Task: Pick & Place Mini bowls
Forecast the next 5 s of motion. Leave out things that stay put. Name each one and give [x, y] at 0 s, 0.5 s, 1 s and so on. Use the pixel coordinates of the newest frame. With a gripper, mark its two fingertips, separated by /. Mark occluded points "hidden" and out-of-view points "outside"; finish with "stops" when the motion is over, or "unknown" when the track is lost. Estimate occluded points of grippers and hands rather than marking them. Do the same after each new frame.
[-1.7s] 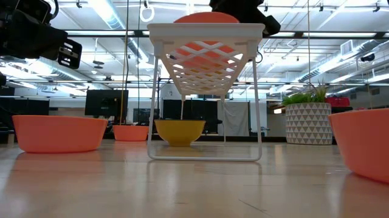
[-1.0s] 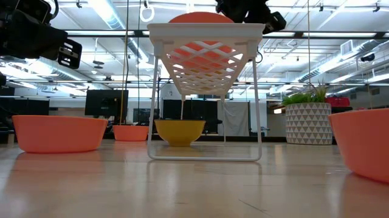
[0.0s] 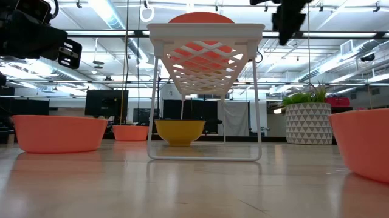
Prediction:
robot's right gripper: [284, 33]/[282, 45] [353, 26]/[332, 40] outside/[374, 26] outside outside outside outside outside outside outside outside

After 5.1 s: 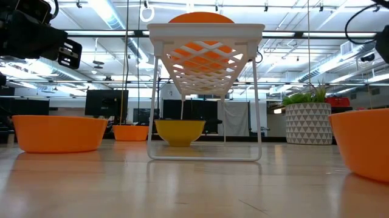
yellow bowl: hidden hidden hidden [339, 0] [311, 5] [264, 14] [227, 21] hidden hidden [201, 31] hidden
robot's right gripper: outside outside outside outside outside [278, 24]/[278, 24] [241, 21]/[241, 21] [229, 32]/[229, 32] [223, 30]/[223, 30] [221, 36]/[221, 36] [225, 46]/[225, 46]

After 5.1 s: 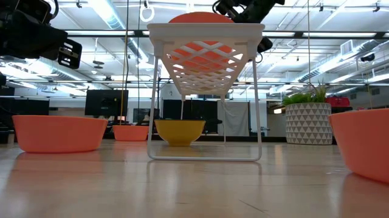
robot's right gripper: [225, 47]/[225, 47] [222, 44]/[222, 44] [218, 43]/[218, 43] [222, 53]/[222, 53] [225, 56]/[225, 56] [226, 58]/[226, 58] [226, 58]/[226, 58] [222, 56]/[222, 56] [221, 58]/[221, 58] [222, 60]/[223, 60] [221, 58]/[225, 62]

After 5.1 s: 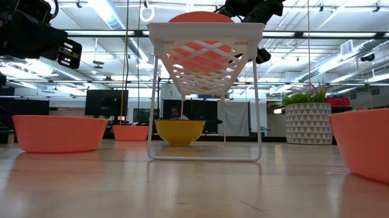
robot's right gripper: [220, 58]/[226, 63] [221, 49]/[229, 57] [216, 35]/[217, 39] [219, 47]/[219, 47] [218, 51]/[218, 51] [219, 53]/[219, 53] [222, 57]/[222, 57] [223, 56]/[223, 56] [215, 32]/[215, 32] [216, 14]/[216, 14] outside

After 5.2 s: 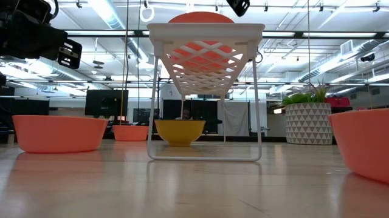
robot's right gripper: outside outside outside outside [381, 18]/[381, 18] [376, 15]/[376, 15] [375, 20]/[375, 20] outside/[373, 64] outside/[379, 110] outside outside

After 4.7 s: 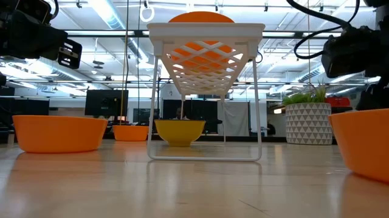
orange bowl: [382, 145] [382, 145] [384, 144] [388, 126] hidden hidden hidden hidden [204, 4] [204, 3] [205, 10]
robot's right gripper: outside outside outside outside outside [339, 13]/[339, 13] outside outside [220, 19]/[220, 19] [224, 17]/[224, 17] [217, 22]/[217, 22]

